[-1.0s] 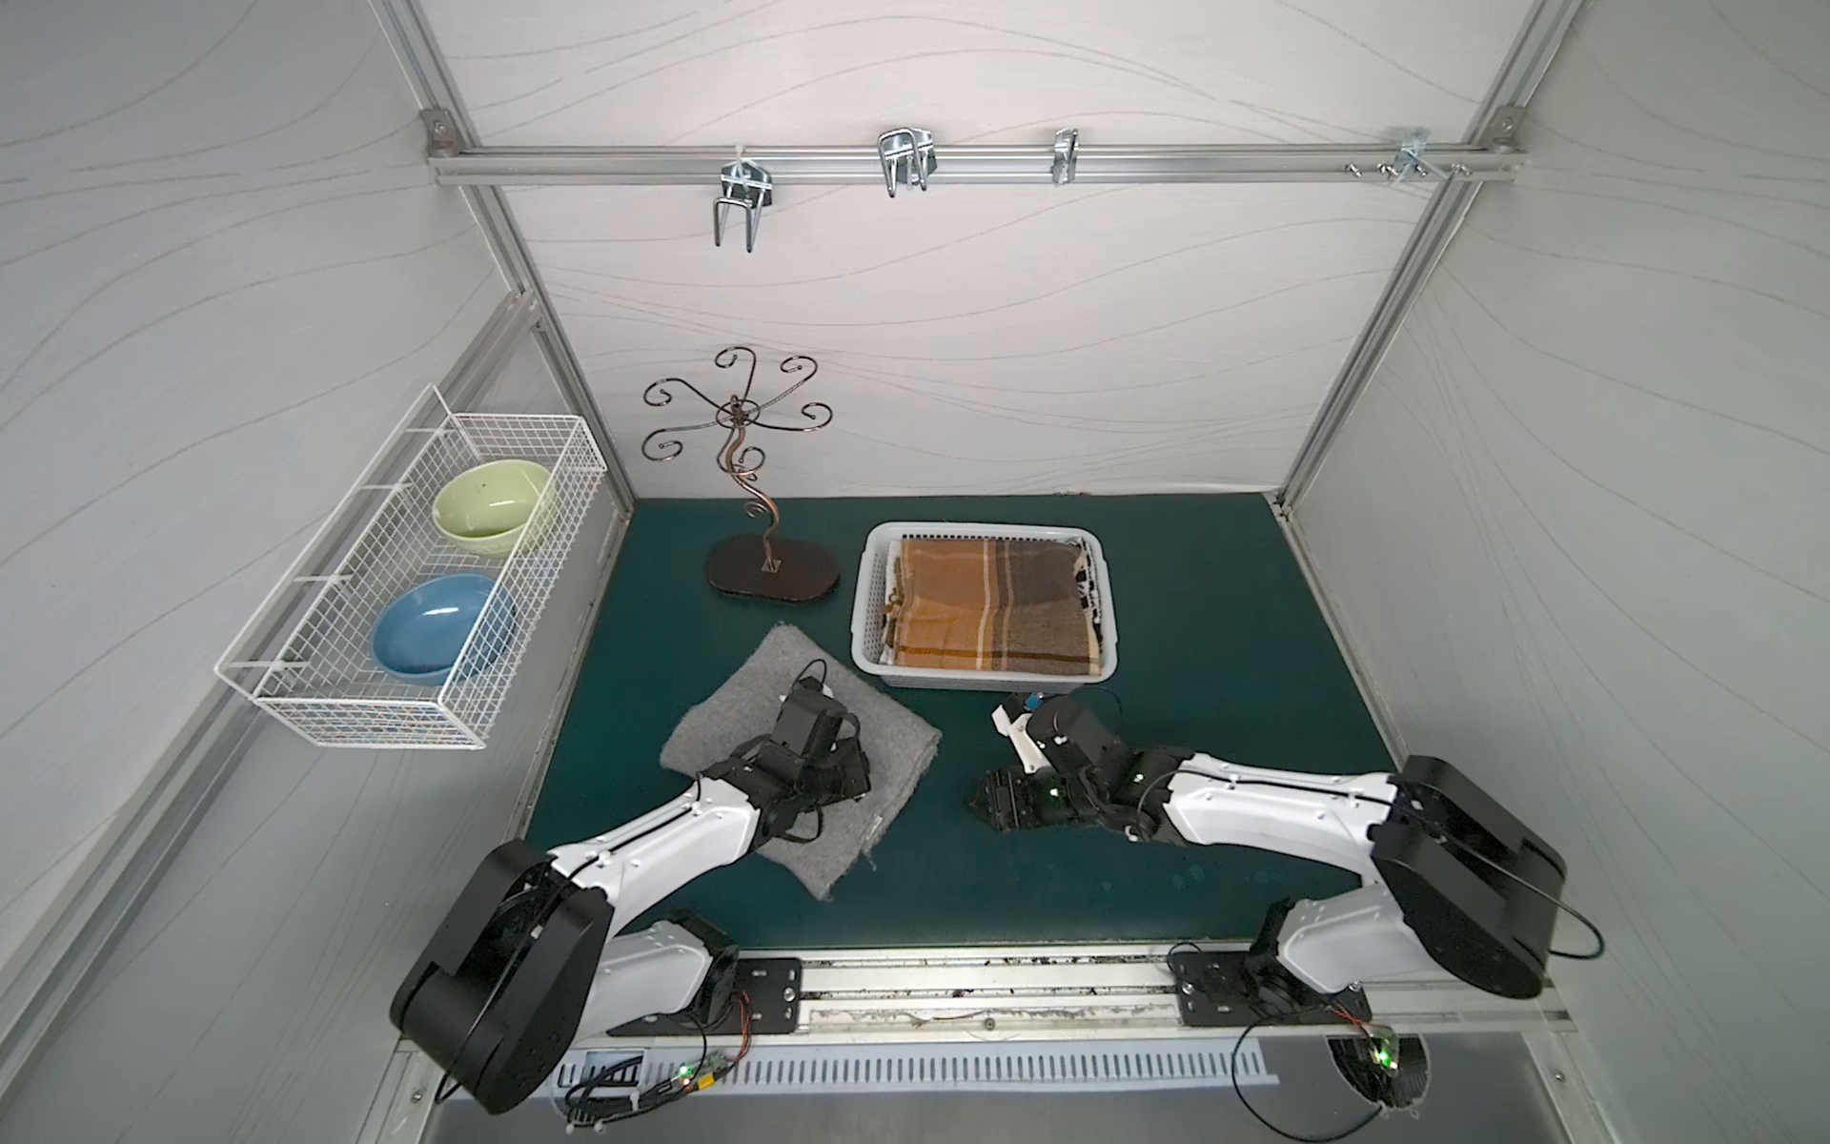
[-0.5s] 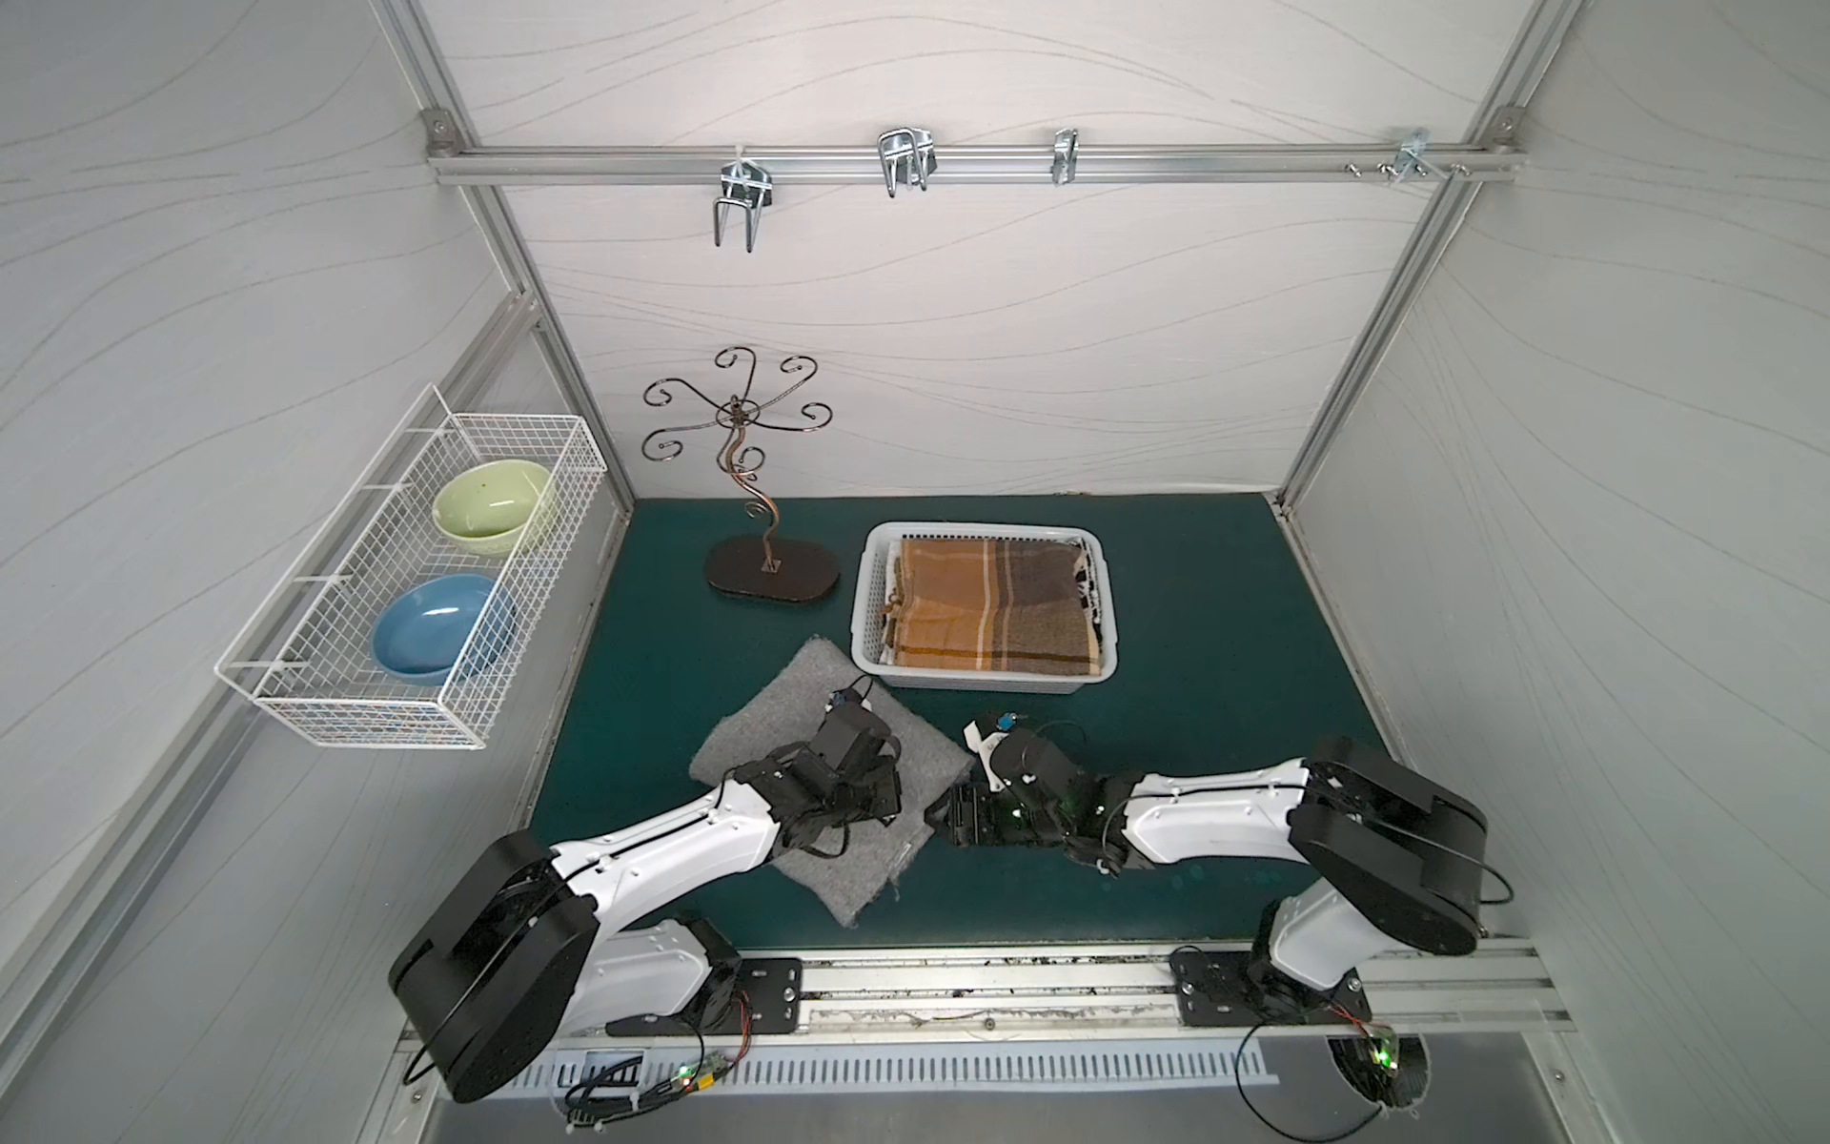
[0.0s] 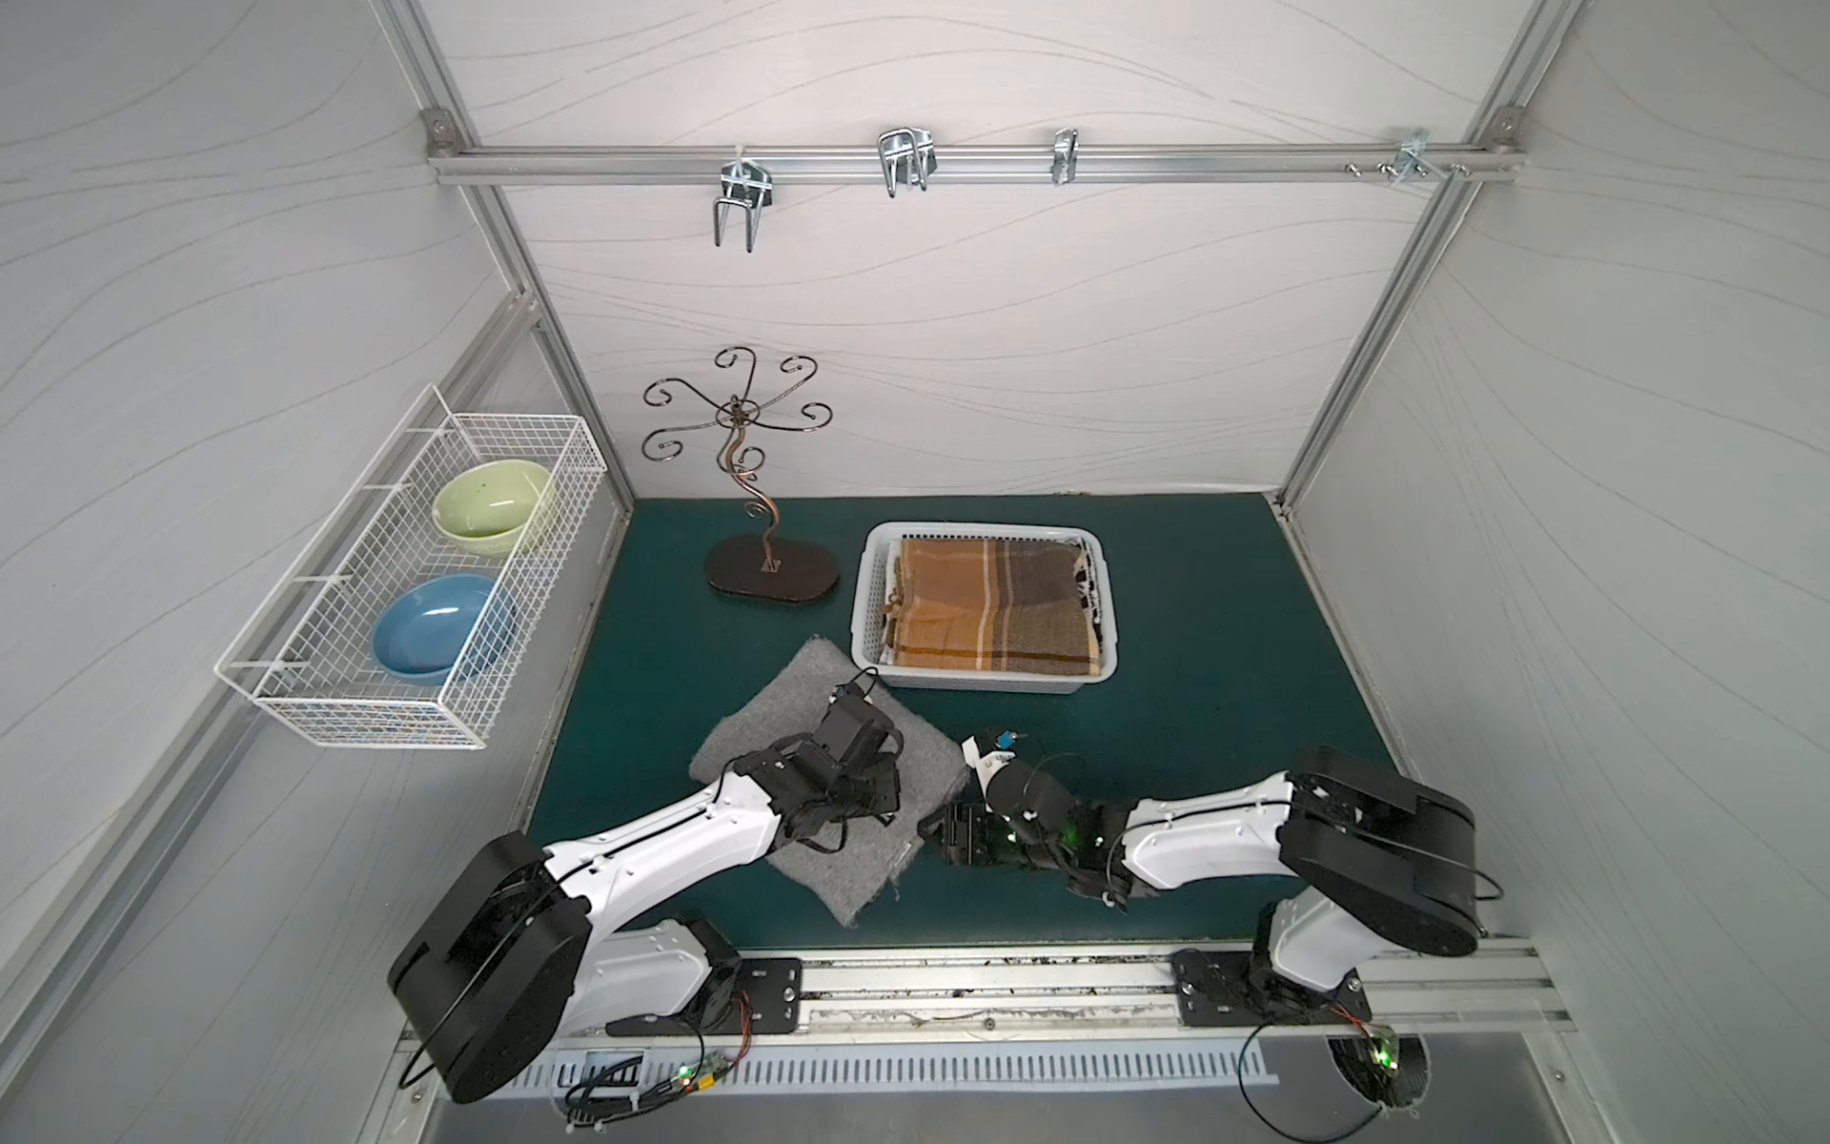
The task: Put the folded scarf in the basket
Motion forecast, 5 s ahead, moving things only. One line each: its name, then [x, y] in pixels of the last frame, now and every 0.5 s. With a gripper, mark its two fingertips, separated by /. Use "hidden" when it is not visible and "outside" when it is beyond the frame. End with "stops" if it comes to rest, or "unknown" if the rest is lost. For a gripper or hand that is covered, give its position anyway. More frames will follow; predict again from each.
folded grey scarf: [832, 775] [832, 775] [915, 792] [939, 798] [954, 801] [958, 803] [969, 799] [983, 743] [996, 641] [994, 602] [992, 596]
left gripper: [898, 786]/[892, 815] [895, 789]/[889, 818] [872, 758]/[866, 778] [874, 758]/[870, 776] [879, 757]/[876, 775] [886, 759]/[882, 779] [892, 754]/[885, 774] [903, 694]/[893, 716] [920, 596]/[909, 619] [931, 560]/[923, 580] [924, 557]/[918, 574]
right gripper: [918, 824]/[932, 844] [901, 812]/[915, 835] [1004, 807]/[1015, 821] [1039, 799]/[1049, 815] [1041, 791]/[1051, 808] [1019, 789]/[1031, 806] [1026, 779]/[1037, 797] [1040, 716]/[1053, 734] [1052, 607]/[1066, 625] [1046, 563]/[1058, 578] [1045, 564]/[1056, 579]

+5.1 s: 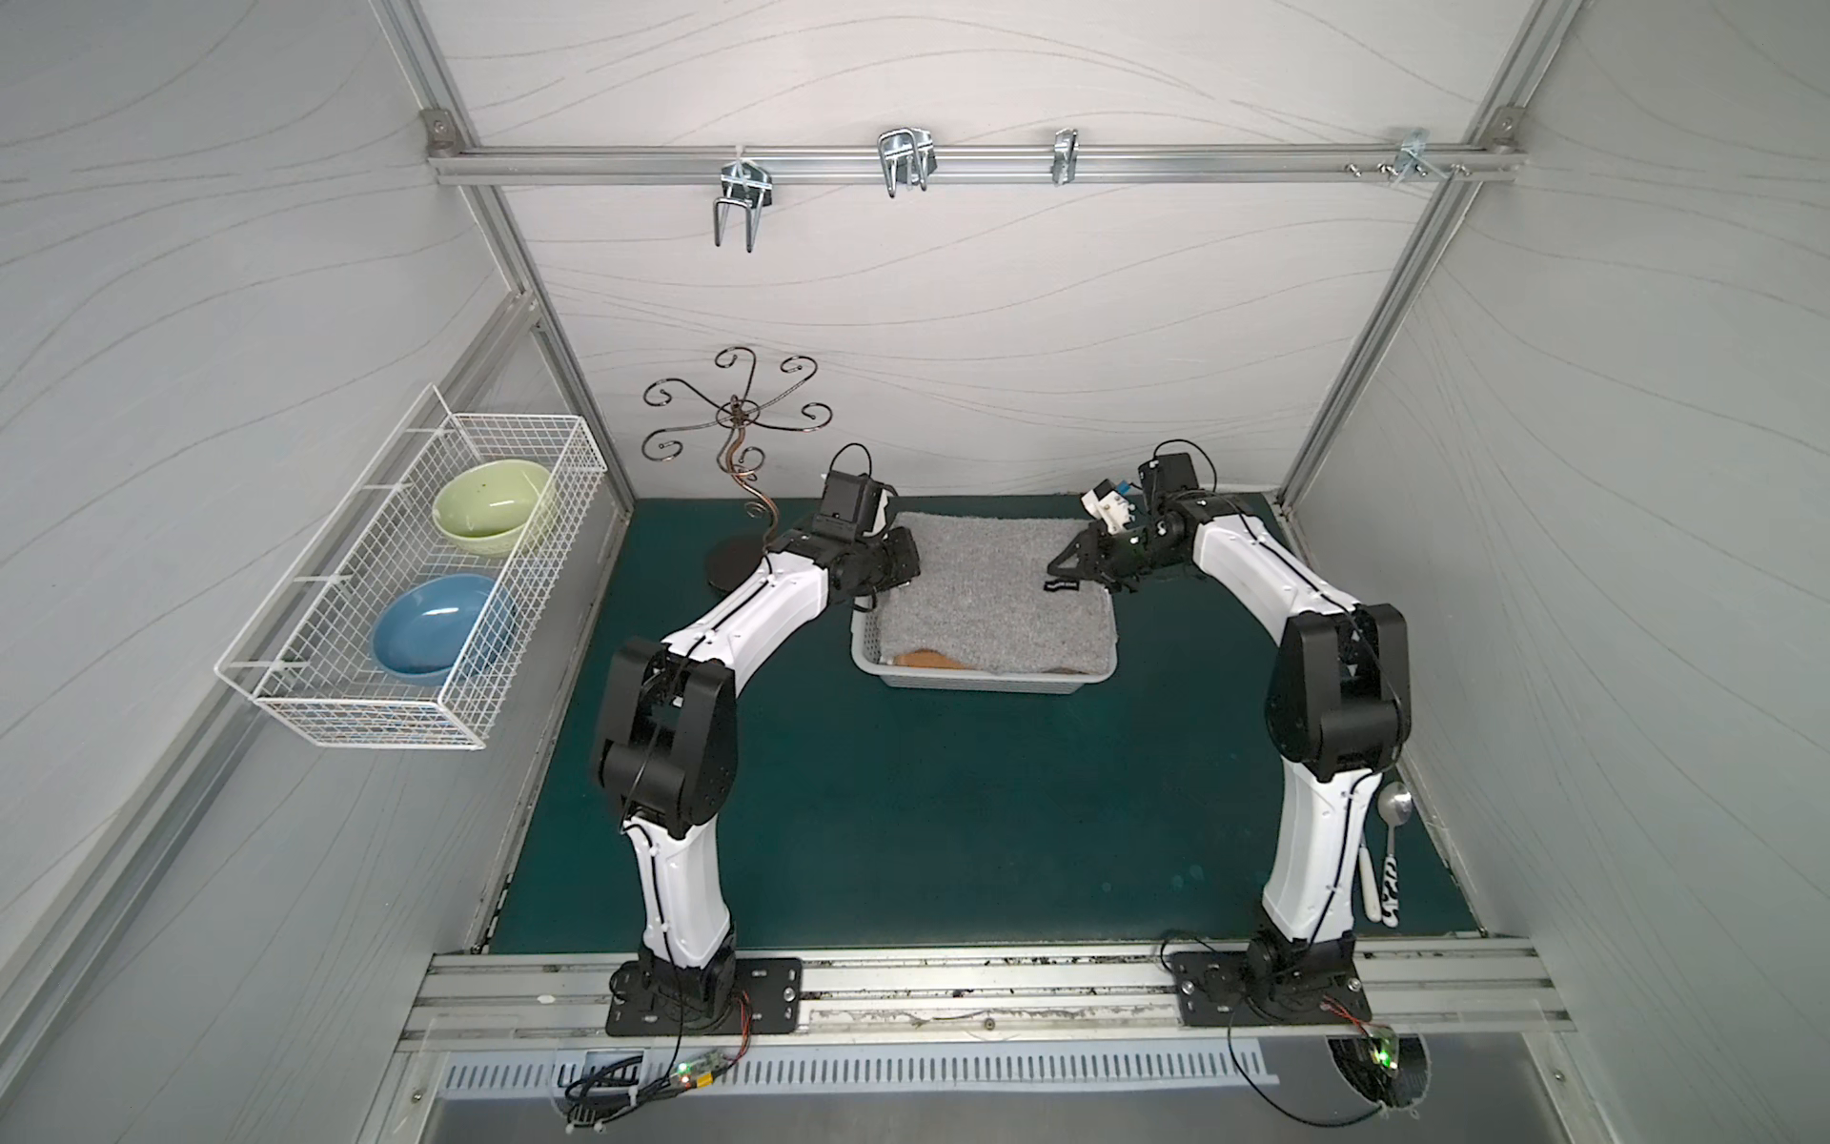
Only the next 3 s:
left gripper: [921, 558]/[915, 575] [913, 560]/[910, 580] [895, 555]/[890, 581] [850, 619]/[846, 653] [809, 673]/[808, 712] [763, 666]/[771, 697] [773, 662]/[782, 694]
right gripper: [1047, 566]/[1058, 581] [1056, 562]/[1068, 576] [1094, 553]/[1106, 571] [1143, 594]/[1151, 622] [1153, 646]/[1160, 680] stops

